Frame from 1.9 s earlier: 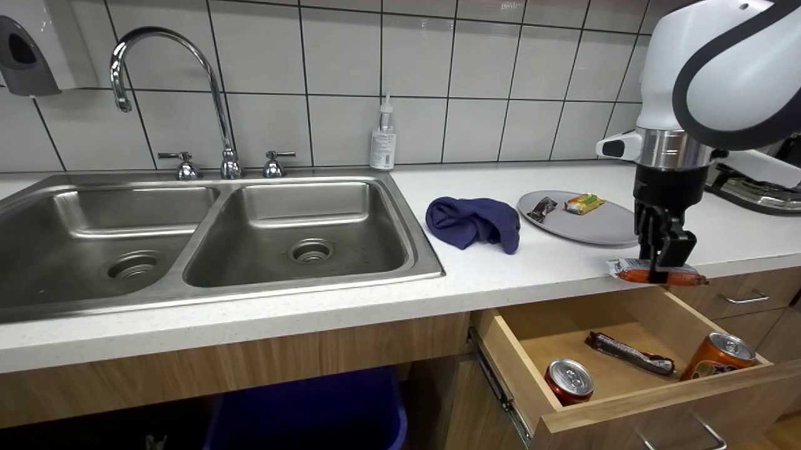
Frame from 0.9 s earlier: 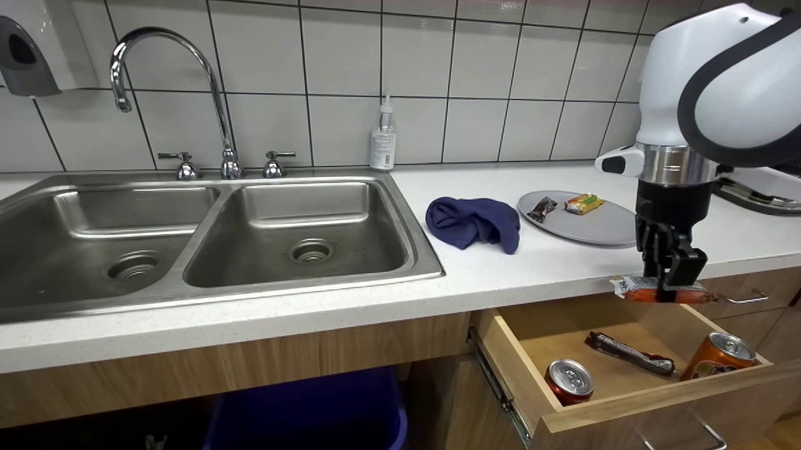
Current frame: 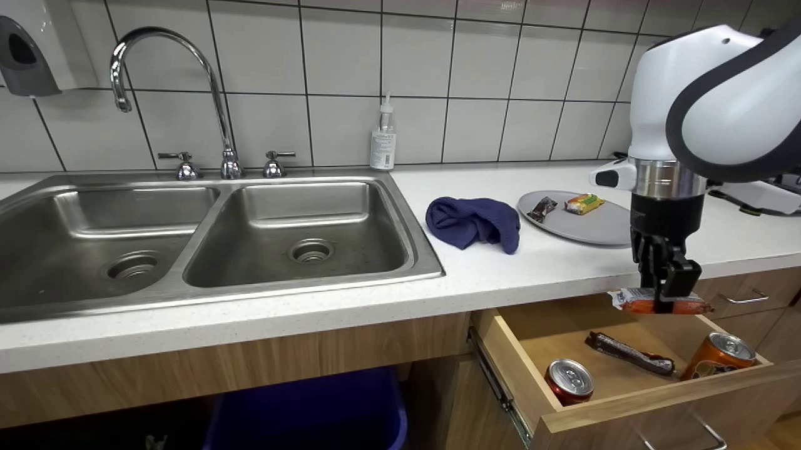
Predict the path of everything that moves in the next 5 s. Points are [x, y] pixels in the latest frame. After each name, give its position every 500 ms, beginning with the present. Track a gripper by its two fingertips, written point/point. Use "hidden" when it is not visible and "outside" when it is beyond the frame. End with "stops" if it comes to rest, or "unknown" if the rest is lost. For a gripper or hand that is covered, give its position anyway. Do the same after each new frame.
orange and silver snack bar: [660, 302] [646, 323] [633, 344] [625, 357] stops
gripper: [647, 295]/[661, 310] [638, 283]/[661, 309] [629, 263]/[657, 295] [616, 235]/[638, 265] [596, 203]/[604, 230] [574, 196]/[566, 218] [559, 197]/[537, 212] [554, 202]/[526, 212] [552, 205]/[521, 212] [557, 206]/[525, 210] [561, 206]/[529, 210]

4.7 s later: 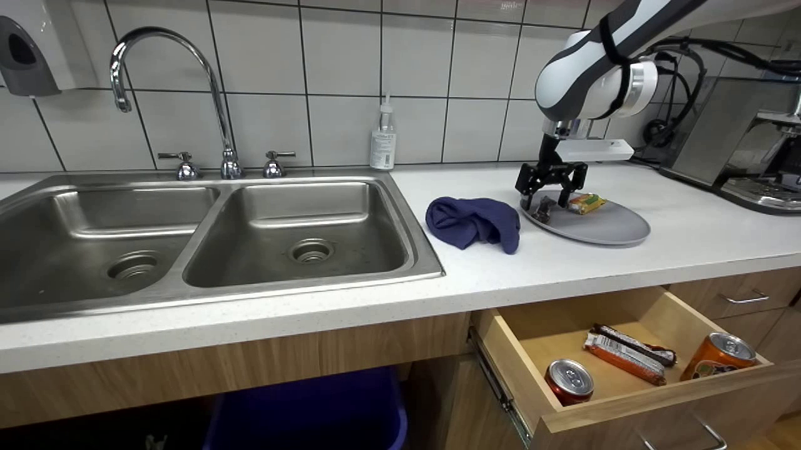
dark brown candy bar: [544, 209] [546, 209] [548, 210] [550, 210] [546, 205] [545, 203] [560, 209] [597, 226] [641, 246] [667, 263] [685, 280]
gripper: [560, 206]/[527, 210] [563, 207]/[530, 211] [558, 215]/[539, 217] [553, 216]/[547, 216] [548, 212]/[542, 213] [546, 207]/[540, 208] [559, 215]/[554, 216] [593, 228]/[587, 230] [640, 250]/[635, 253] [685, 276]/[684, 281] [702, 295]/[703, 301]

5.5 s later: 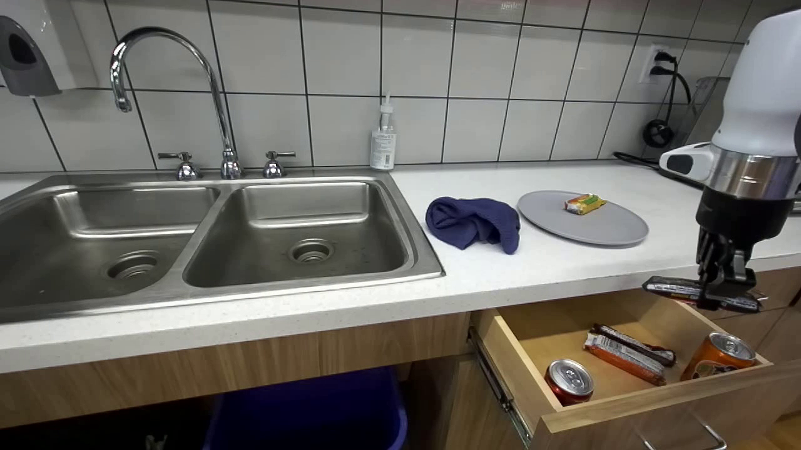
dark brown candy bar: [702, 295] [675, 296] [640, 295] [632, 298] [632, 300] [625, 333] [618, 376] stops
gripper: [701, 300]/[704, 307] [679, 302]/[683, 310] [640, 299]/[643, 306] [629, 304]/[632, 310] [632, 303]/[635, 309] [635, 302]/[641, 313] [631, 284]/[648, 316] [634, 264]/[654, 302] [631, 240]/[642, 275] [618, 207]/[617, 236] [607, 190]/[587, 212]

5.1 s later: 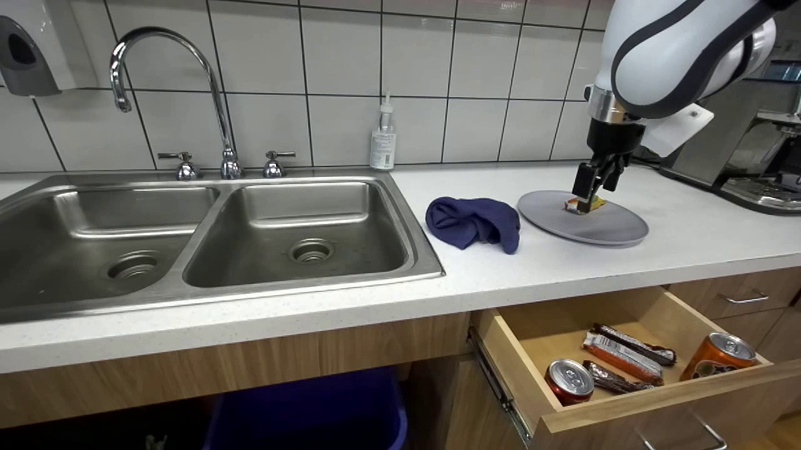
green and orange granola bar: [584, 204] [584, 204] [584, 204] [584, 204] [584, 204] [584, 204] [583, 203] [580, 202] [576, 199] [572, 192] [569, 193]
gripper: [606, 190]/[585, 211] [601, 190]/[567, 201] [604, 196]/[563, 199] [603, 202]/[562, 200] [603, 205]/[562, 200] [603, 205]/[562, 200] [602, 206]/[562, 201] [593, 209]/[567, 206] [585, 207]/[567, 205] [580, 198]/[563, 196] [578, 198]/[560, 196]

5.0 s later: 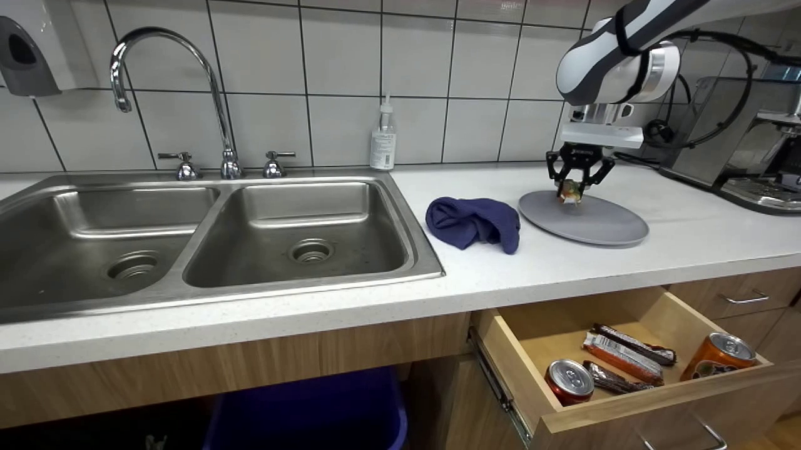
green and orange granola bar: [569, 193] [580, 202] [595, 209] [611, 217] [625, 225] [637, 236] [649, 246] [666, 263] [685, 281] [679, 287] [670, 296]
gripper: [578, 198]/[560, 196] [588, 206]/[569, 207] [607, 215]/[587, 217] [622, 220]/[601, 222] [629, 226]/[607, 228] [634, 234]/[612, 237] [653, 246]/[633, 252] [682, 268]/[669, 280] [683, 278]/[678, 294] [674, 283]/[674, 301] [665, 291]/[668, 310]

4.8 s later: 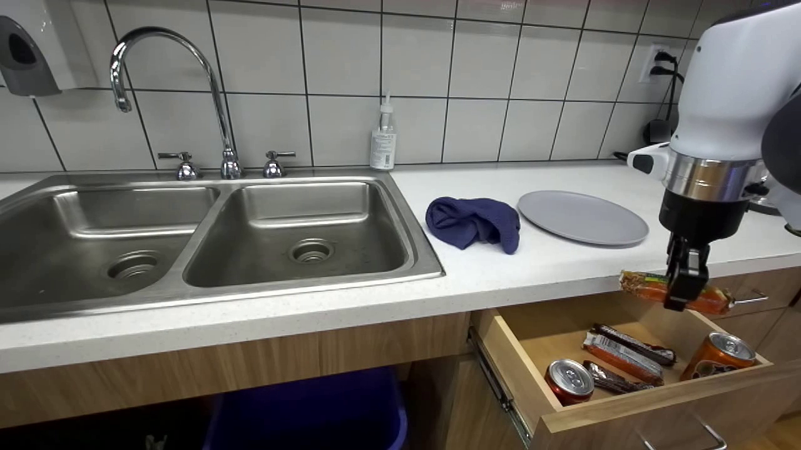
green and orange granola bar: [675, 294] [663, 300] [651, 305] [641, 308] [631, 336] [620, 363] stops
gripper: [669, 288]/[672, 307] [657, 295]/[660, 314] [645, 301]/[649, 320] [637, 302]/[642, 322] [633, 284]/[643, 324] [635, 280]/[641, 319] [655, 276]/[650, 312] [697, 277]/[684, 310] [719, 275]/[704, 307] [718, 281]/[703, 313] [718, 314]/[698, 345]

